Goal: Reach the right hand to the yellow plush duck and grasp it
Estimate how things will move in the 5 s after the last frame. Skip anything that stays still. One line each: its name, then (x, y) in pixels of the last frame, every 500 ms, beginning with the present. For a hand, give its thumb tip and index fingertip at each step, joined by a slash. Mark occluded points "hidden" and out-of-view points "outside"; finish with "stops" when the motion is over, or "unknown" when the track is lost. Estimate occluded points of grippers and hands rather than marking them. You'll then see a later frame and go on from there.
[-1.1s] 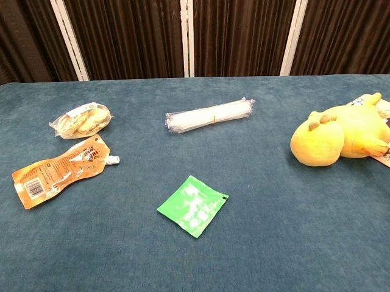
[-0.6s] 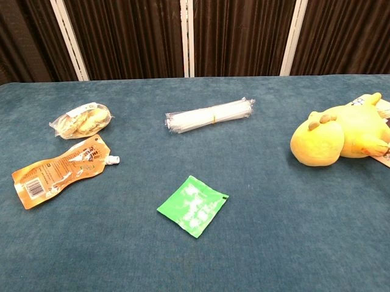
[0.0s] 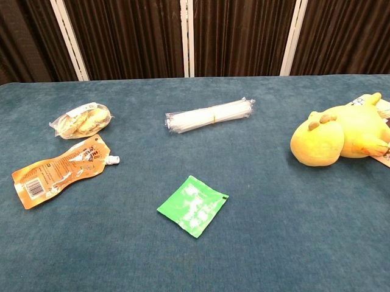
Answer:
yellow plush duck: (342, 133) (342, 133) (342, 133) (342, 133) (345, 127) (346, 132) (341, 134) (346, 131) (350, 129) (351, 132) (351, 134)
right robot hand: outside (389, 122)/(360, 89) (363, 127)/(331, 100) (342, 137)/(314, 109) (356, 123)/(333, 98) (361, 127)/(334, 102) (348, 138)/(319, 109) (355, 134)/(327, 107) (367, 127)/(342, 100) outside outside

